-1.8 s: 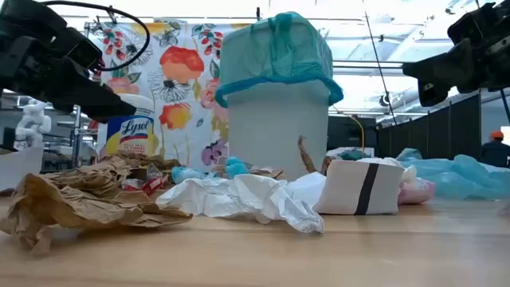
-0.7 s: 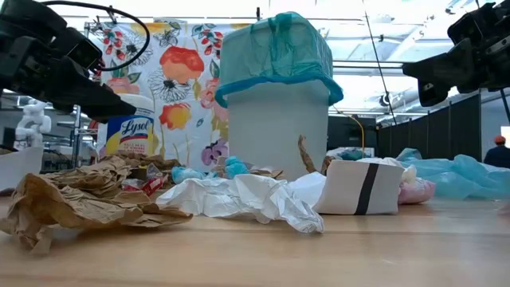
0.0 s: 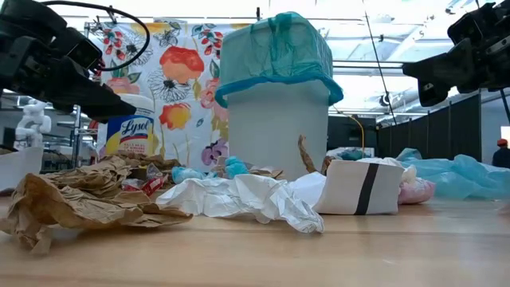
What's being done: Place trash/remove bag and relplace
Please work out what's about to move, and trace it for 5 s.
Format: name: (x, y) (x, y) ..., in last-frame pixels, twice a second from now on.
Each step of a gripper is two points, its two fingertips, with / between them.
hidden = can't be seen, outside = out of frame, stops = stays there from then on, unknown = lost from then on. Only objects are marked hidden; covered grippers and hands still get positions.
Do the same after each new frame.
robot's left gripper: (133, 115)/(117, 105) (133, 115)/(117, 105) (133, 115)/(117, 105) (133, 115)/(117, 105) (133, 115)/(117, 105) (133, 115)/(117, 105) (133, 115)/(117, 105) (133, 115)/(117, 105) (133, 115)/(117, 105) (133, 115)/(117, 104) (146, 104)/(143, 98)
robot's right gripper: (403, 73)/(403, 73) (403, 72)/(403, 72) (403, 72)/(403, 72) (403, 72)/(403, 72) (403, 72)/(403, 72) (403, 72)/(403, 72) (400, 72)/(400, 72) (387, 90)/(387, 90) (393, 104)/(393, 104) (399, 108)/(399, 108) (422, 115)/(422, 115)

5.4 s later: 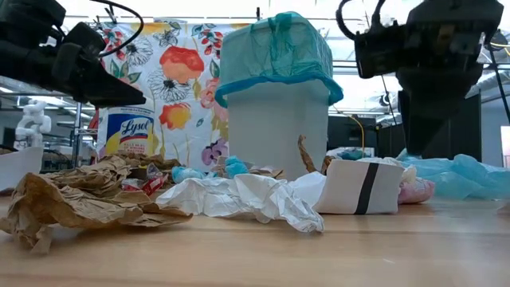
pink crumpled wad: (414, 191) (414, 191) hidden (400, 64) (315, 22) hidden hidden hidden hidden hidden hidden
white card with black stripe: (359, 187) (359, 187) (347, 188) stops
cream crumpled tissue: (390, 179) (390, 179) (398, 188) stops
robot's left gripper: (146, 104)/(142, 99) (143, 111)/(139, 107) (142, 113)/(138, 109) (142, 113)/(138, 109) (142, 113)/(138, 109) (142, 113)/(138, 110) (142, 114)/(138, 110) (142, 113)/(138, 110) (142, 114)/(138, 110) (142, 114)/(138, 110) (138, 121)/(133, 119)
robot's right gripper: (413, 154)/(412, 155) (405, 171)/(401, 173) (385, 190)/(385, 190) (395, 59)/(395, 59) outside (282, 22)/(288, 27) (317, 24)/(326, 31) (363, 4)/(372, 13) (424, 44)/(438, 53) (498, 115)/outside outside

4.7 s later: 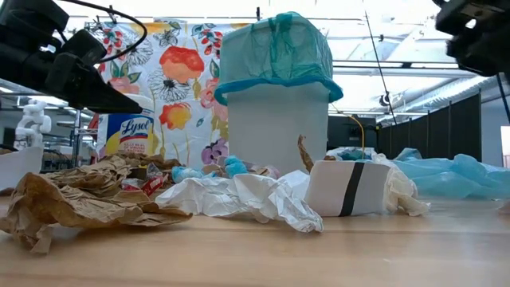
pale pinkish paper scrap: (506, 209) (506, 209) hidden (472, 19) hidden hidden hidden hidden hidden hidden hidden
robot's left gripper: (142, 114)/(137, 111) (138, 123)/(133, 121) (138, 123)/(132, 121) (136, 125)/(134, 119) (136, 125)/(138, 110) (137, 124)/(139, 110) (135, 124)/(138, 109) (125, 85)/(129, 72) (119, 77)/(121, 64) stops
robot's right gripper: outside outside outside (472, 14)/(472, 14) (408, 16)/(408, 16) outside (282, 17)/(285, 20) (310, 17)/(320, 26) (367, 3)/(379, 12) (344, 93)/(359, 106) (322, 132)/(333, 141)

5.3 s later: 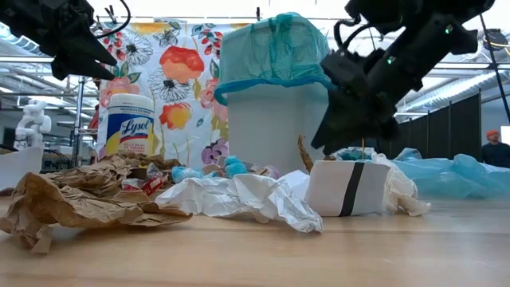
twisted brown paper scrap: (316, 165) (342, 131) (368, 96) (347, 10) (288, 12) hidden hidden hidden hidden hidden hidden
robot's left gripper: (116, 81)/(118, 68) (116, 81)/(118, 68) (116, 81)/(118, 68) (116, 81)/(118, 68) (116, 81)/(118, 68) (116, 81)/(118, 68) (115, 82)/(117, 69) (115, 82)/(117, 69) (115, 82)/(117, 68) (114, 98)/(119, 84) (122, 111)/(128, 99)
robot's right gripper: (314, 148)/(325, 154) (321, 190)/(326, 191) (373, 100)/(373, 100) (345, 10)/(345, 10) (285, 18)/(286, 19) (276, 35)/(284, 42) (322, 2)/(330, 13) (380, 26)/(388, 34) (390, 111)/(402, 122) (375, 122)/(383, 131) (369, 123)/(375, 130)

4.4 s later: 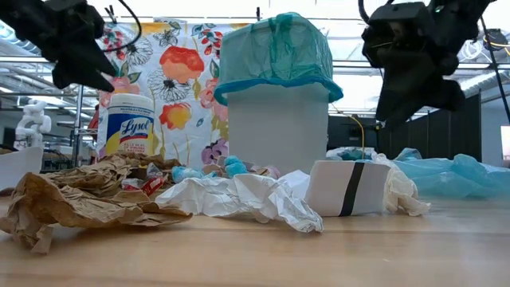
crumpled brown paper wad: (143, 167) (143, 167) (143, 167) (144, 168) (146, 164) (151, 137) (158, 62) (181, 17) (231, 6) hidden hidden
robot's left gripper: (114, 94)/(118, 80) (122, 110)/(128, 97) (137, 111)/(138, 102) (135, 148)/(134, 145) (129, 174)/(129, 174) (135, 137)/(135, 137) (150, 52)/(150, 52) (170, 17)/(170, 17) outside (265, 18)/(268, 15) (240, 10)/(246, 4)
robot's right gripper: (378, 121)/(386, 130) (370, 124)/(377, 131) (358, 113)/(363, 122) (358, 107)/(363, 118) (353, 102)/(358, 113) (356, 105)/(360, 115) stops

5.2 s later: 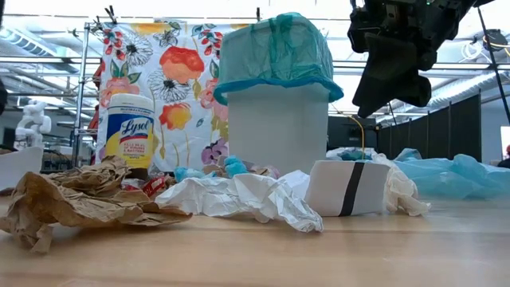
thin brown paper strip: hidden hidden hidden hidden hidden (142, 90) (153, 53) (175, 14) (215, 8) (267, 15) hidden
robot's left gripper: outside (172, 37)/(177, 31) (164, 128)/(171, 124) (162, 164)/(167, 163) (157, 183)/(158, 182) (150, 124)/(150, 124) (152, 50)/(152, 50) (180, 5)/(180, 5) outside (267, 14)/(271, 8) (244, 11)/(249, 2)

